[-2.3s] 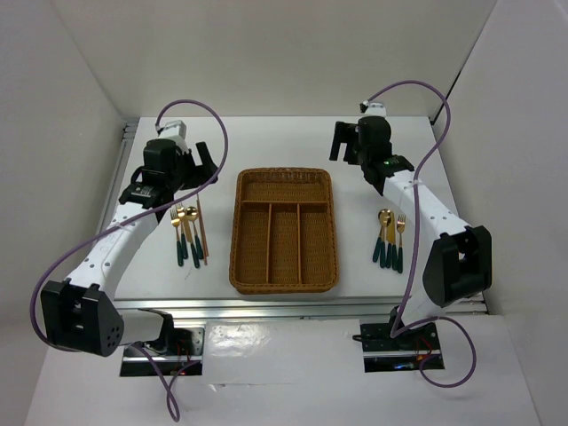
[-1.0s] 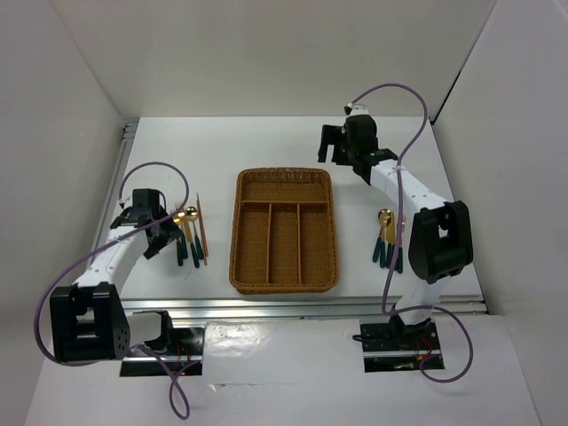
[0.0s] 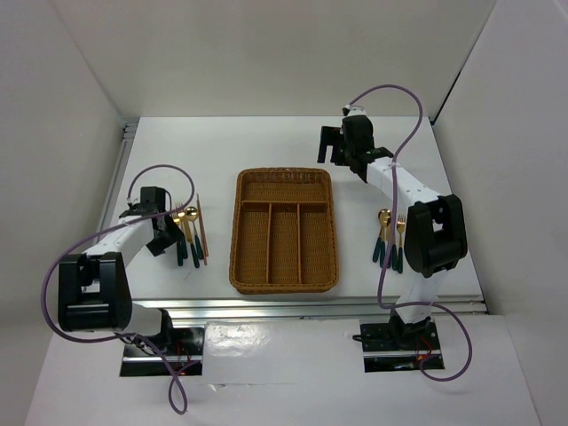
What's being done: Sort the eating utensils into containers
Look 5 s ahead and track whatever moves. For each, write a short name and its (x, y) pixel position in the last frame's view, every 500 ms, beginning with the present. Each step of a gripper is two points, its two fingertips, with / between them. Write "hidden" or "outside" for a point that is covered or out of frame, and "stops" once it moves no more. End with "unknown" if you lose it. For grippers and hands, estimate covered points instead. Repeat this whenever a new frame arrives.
gold fork with green handle: (177, 238) (178, 235) (177, 234) (175, 235) hidden (248, 228) (252, 237) (254, 242) (257, 246) stops
robot's left gripper: (163, 250)/(177, 241) (168, 245)/(180, 238) (173, 244)/(180, 240) (175, 241)/(178, 240) (175, 234)/(178, 233) (229, 221)/(233, 220) (251, 243)/(255, 243) (252, 249)/(256, 249) (248, 244)/(265, 243) (200, 220)/(221, 211) (173, 244)/(188, 234)
robot's right gripper: (320, 155)/(346, 156) (322, 155)/(348, 157) (321, 159)/(347, 160) (322, 159)/(347, 160) (325, 160)/(351, 164) (346, 170)/(371, 179) (355, 179)/(381, 190) (361, 202)/(387, 214) (363, 219)/(387, 231) (361, 222)/(383, 234) (356, 217)/(378, 228)

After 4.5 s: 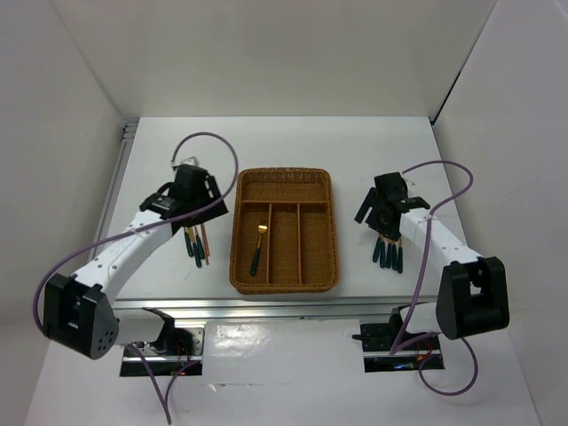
gold fork with green handle: (186, 229) (186, 229) (185, 230) (181, 231) (179, 229) (216, 223) (251, 222) (255, 233) (255, 242) stops
robot's left gripper: (206, 218)/(227, 210) (173, 244)/(188, 234) (177, 248)/(188, 241) (179, 243)/(186, 239) (180, 241)/(183, 239) (189, 222)/(193, 220) (248, 230)/(252, 229) (253, 247)/(257, 247) (246, 251)/(261, 251) (243, 242)/(265, 241) (240, 240)/(262, 240)
robot's right gripper: (361, 222)/(383, 234) (356, 217)/(378, 228) (356, 213)/(378, 224) (357, 213)/(379, 224) (357, 214)/(379, 225) (357, 212)/(380, 222) (362, 215)/(385, 227) (370, 219)/(393, 233) (377, 227)/(396, 239) (396, 241)/(409, 251) (399, 241)/(410, 248)

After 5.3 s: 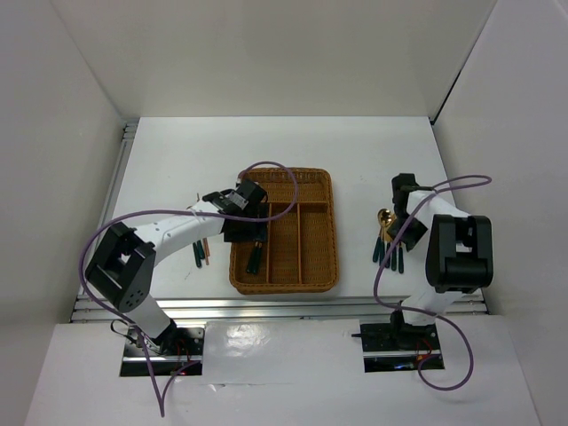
gold fork with green handle: (400, 244) (404, 243) (403, 233) (342, 215) (285, 206) (253, 222) (255, 241) stops
robot's left gripper: (240, 241)/(263, 240) (242, 239)/(264, 239) (243, 235)/(265, 235) (216, 221)/(238, 216) (191, 232)/(213, 223) (184, 234)/(207, 223) (184, 237)/(207, 226) (181, 245)/(203, 234) (181, 248)/(199, 238) stops
robot's right gripper: (399, 243)/(409, 250) (402, 245)/(403, 245) (403, 236)/(403, 236) (364, 203)/(364, 203) (278, 206)/(278, 207) (251, 223)/(251, 223) (242, 231)/(253, 231) (261, 206)/(276, 207) (314, 204)/(327, 207) (329, 212)/(341, 215) (325, 215)/(340, 217)

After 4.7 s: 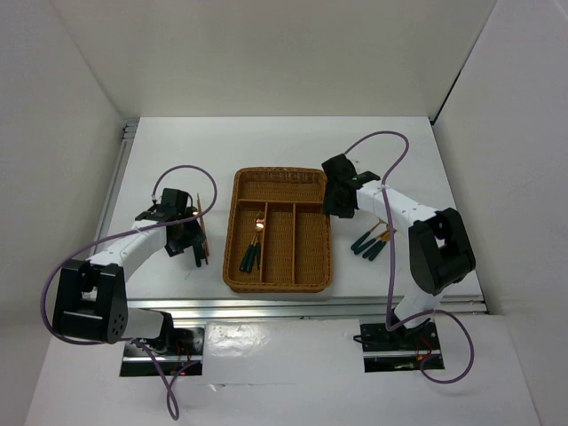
gold knife with green handle: (193, 238) (193, 238) (193, 238) (193, 238) (193, 238) (189, 239) (187, 239) (188, 227) (223, 205) (269, 218) (291, 233)
robot's left gripper: (183, 250)/(200, 240) (184, 250)/(202, 241) (185, 252)/(202, 242) (186, 255)/(201, 246) (183, 252)/(196, 245) (185, 257)/(196, 251) (189, 252)/(193, 250) (185, 250)/(189, 247) (223, 217)/(227, 216) (283, 235)/(287, 235) (287, 247)/(291, 247)
robot's right gripper: (327, 214)/(339, 216) (323, 220)/(338, 222) (324, 224)/(329, 224) (329, 221)/(335, 222) (328, 219)/(339, 221) (328, 219)/(340, 221) (329, 219)/(341, 220) (332, 203)/(348, 206) (356, 199)/(372, 206) (364, 210)/(381, 220) (367, 215)/(385, 225)

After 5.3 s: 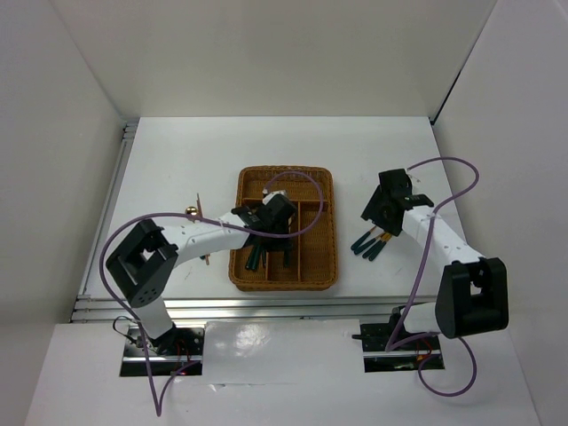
robot's left gripper: (285, 249)/(290, 248) (274, 247)/(295, 246) (242, 212)/(264, 206) (235, 218)/(256, 213) (230, 217)/(250, 211) (228, 216)/(248, 210) (228, 218)/(248, 211) (228, 219)/(249, 213) (224, 216)/(244, 210) (204, 215)/(224, 206) (196, 220)/(216, 212)
robot's right gripper: (368, 219)/(385, 229) (368, 223)/(385, 233) (369, 239)/(383, 249) (373, 248)/(381, 256) (372, 256)/(380, 264) (370, 257)/(379, 265) (369, 254)/(377, 262) (372, 254)/(375, 257) (376, 225)/(379, 228) (308, 237)/(312, 238) (284, 249)/(288, 249)

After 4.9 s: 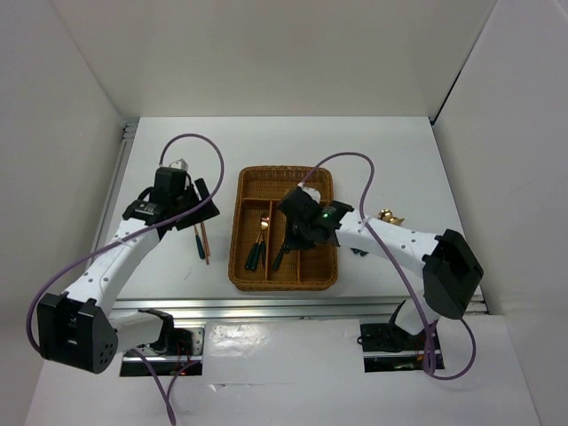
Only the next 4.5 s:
gold knife with green handle: (382, 238) (382, 238) (382, 238) (382, 238) (382, 238) (382, 238) (382, 238) (382, 238) (379, 228) (367, 202)
robot's right gripper: (285, 246)/(289, 247) (282, 256)/(288, 256) (282, 231)/(300, 234) (369, 233)/(378, 241) (371, 247)/(378, 253) (368, 245)/(375, 251) (366, 247)/(373, 253) (368, 252)/(371, 253) (376, 249)/(379, 251) (341, 219)/(344, 221)

